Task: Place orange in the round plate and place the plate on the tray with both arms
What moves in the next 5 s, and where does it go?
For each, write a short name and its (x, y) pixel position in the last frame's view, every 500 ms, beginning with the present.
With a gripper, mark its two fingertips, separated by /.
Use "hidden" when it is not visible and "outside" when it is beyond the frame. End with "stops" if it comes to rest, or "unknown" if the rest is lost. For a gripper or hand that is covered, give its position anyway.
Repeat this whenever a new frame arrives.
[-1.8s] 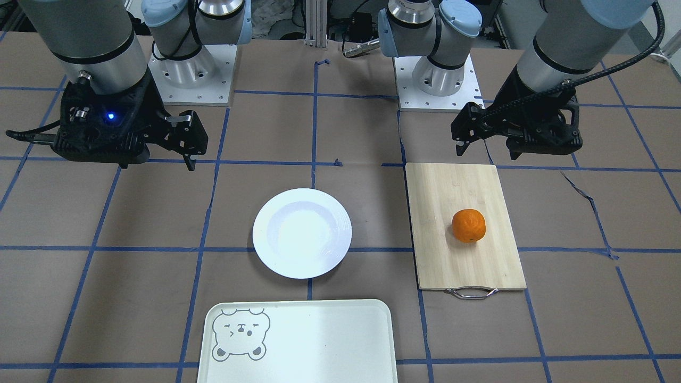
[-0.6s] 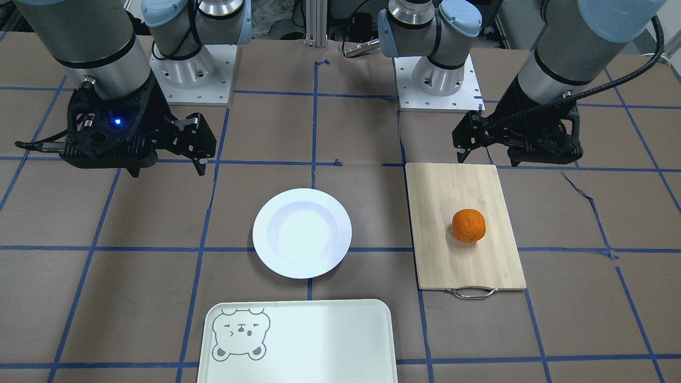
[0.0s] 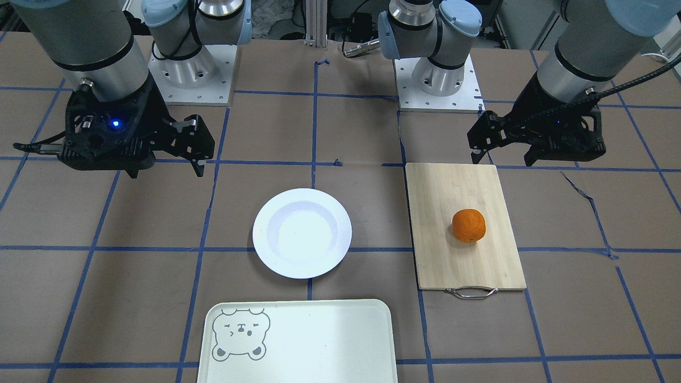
orange: (468, 226) (468, 226) (468, 226) (468, 226) (468, 226) (468, 226) (468, 226) (464, 231) (459, 238) (430, 239) (383, 238)
robot's left gripper: (523, 162)/(475, 160) (521, 162)/(474, 161) (516, 165)/(469, 163) (502, 174)/(460, 173) (507, 197)/(467, 198) (497, 217)/(460, 218) (490, 224)/(454, 226) (485, 228)/(458, 231) (488, 235)/(460, 241) (429, 246)/(400, 252) (364, 241)/(334, 244)
robot's right gripper: (200, 174)/(141, 175) (199, 175)/(139, 176) (194, 176)/(135, 177) (192, 177)/(133, 177) (191, 177)/(132, 177) (190, 178)/(132, 178) (191, 179)/(133, 178) (192, 178)/(135, 178) (192, 178)/(135, 178) (191, 179)/(134, 178) (178, 184)/(121, 183)

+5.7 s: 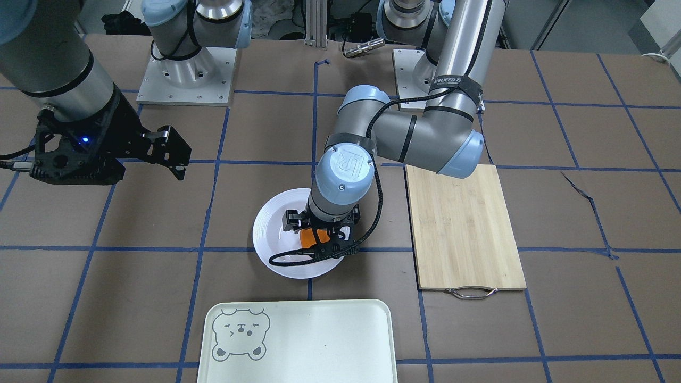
orange: (314, 235) (309, 232) (305, 229) (302, 229) (301, 231) (301, 232) (303, 231) (304, 230) (308, 234) (313, 258) (312, 315)
round white plate: (302, 233) (302, 233) (302, 233) (302, 233) (302, 233) (303, 233) (304, 233) (306, 233) (304, 239) (299, 264) (298, 309)
robot's left gripper: (336, 225)/(299, 229) (367, 230)/(326, 237) (461, 240)/(419, 250) (533, 229)/(491, 242) (532, 211)/(489, 224) (522, 203)/(475, 211) (490, 192)/(442, 189) (482, 162)/(435, 159) (489, 157)/(441, 156) stops
robot's right gripper: (182, 177)/(127, 177) (197, 194)/(146, 195) (241, 241)/(201, 244) (271, 236)/(239, 240) (282, 231)/(252, 236) (283, 230)/(255, 233) (284, 230)/(263, 233) (286, 230)/(273, 232) (275, 236)/(272, 236) (270, 253)/(268, 253) (264, 322)/(262, 322)

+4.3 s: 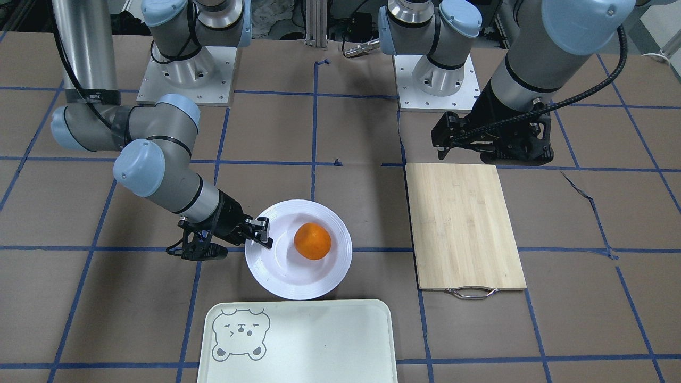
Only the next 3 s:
orange: (313, 240) (312, 297) (312, 353) (306, 380) (294, 375) stops
round white plate: (299, 249) (299, 295) (298, 340) (298, 364) stops
robot's right gripper: (270, 245)/(268, 246) (266, 292)/(264, 292) (264, 357)/(262, 357) (268, 352)/(258, 348) (254, 349)/(227, 339) (214, 274)/(166, 269) (192, 172)/(133, 169)

